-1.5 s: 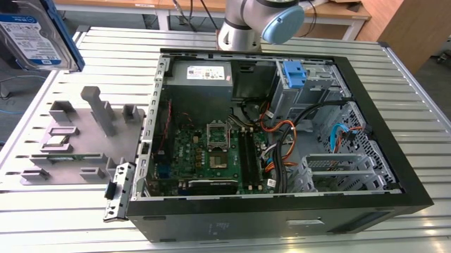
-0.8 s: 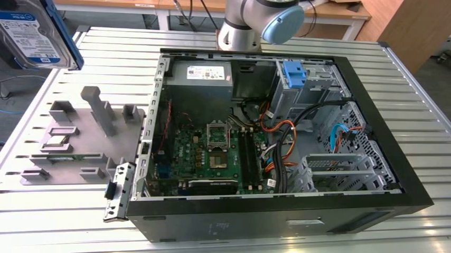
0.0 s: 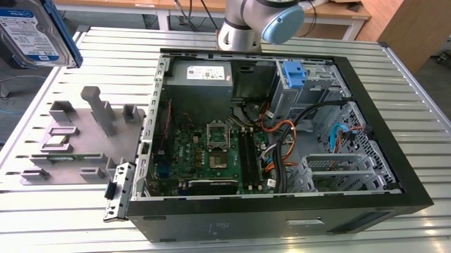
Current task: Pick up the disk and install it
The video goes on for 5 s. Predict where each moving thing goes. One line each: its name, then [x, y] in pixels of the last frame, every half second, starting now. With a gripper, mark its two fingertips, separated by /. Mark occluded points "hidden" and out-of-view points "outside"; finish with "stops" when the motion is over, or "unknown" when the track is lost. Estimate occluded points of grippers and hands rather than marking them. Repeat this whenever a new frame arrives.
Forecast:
hard disk in blue caddy: [29, 32] [28, 30] [27, 28] [27, 27] [26, 25] [26, 24] [25, 23] stops
gripper: [15, 4]/[8, 13] [14, 2]/[6, 11] outside/[4, 8] outside/[2, 5] outside/[1, 3] outside/[0, 1] outside outside outside stops

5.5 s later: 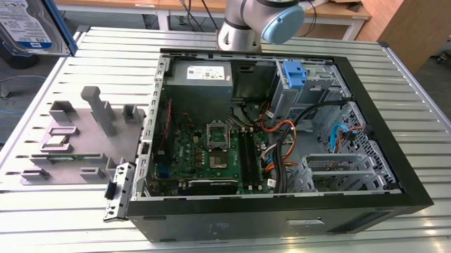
hard disk in blue caddy: [23, 20] [23, 19] [23, 19] [23, 19] [23, 19] [25, 19] [28, 19] [32, 19] [36, 19] [40, 19] [44, 20]

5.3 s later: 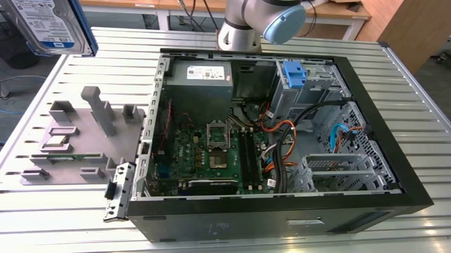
hard disk in blue caddy: [46, 20] [51, 20] [55, 20] [59, 20] [64, 20] [69, 20] [73, 20] [78, 20] [82, 20] [88, 20] [93, 20]

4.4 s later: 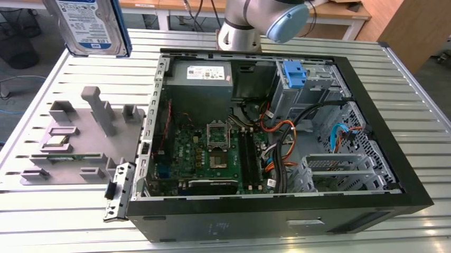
hard disk in blue caddy: [87, 20] [92, 20] [96, 20] [96, 19] [98, 19] [101, 19] [108, 19] [115, 20] [123, 20] [133, 20] [144, 21]

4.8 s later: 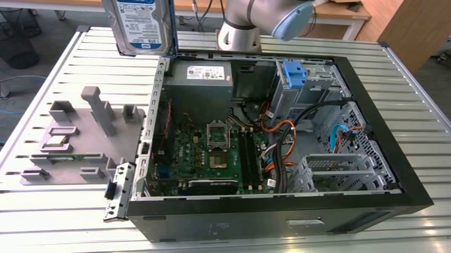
hard disk in blue caddy: [140, 20] [151, 21] [162, 21] [172, 21] [182, 22] [192, 22] [202, 22] [212, 23] [221, 23] [231, 23] [237, 23]

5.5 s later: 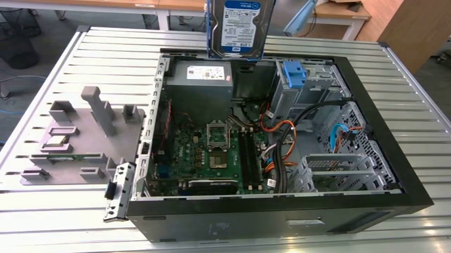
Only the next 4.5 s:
hard disk in blue caddy: [240, 24] [240, 24] [240, 25] [240, 26] [241, 28] [241, 29] [241, 31] [242, 33] [242, 35] [242, 37]
gripper: outside outside outside/[242, 1] outside/[242, 2] outside/[242, 3] outside/[243, 5] outside/[243, 7] outside/[244, 9] [243, 1]/[244, 11] [243, 3]/[245, 13]

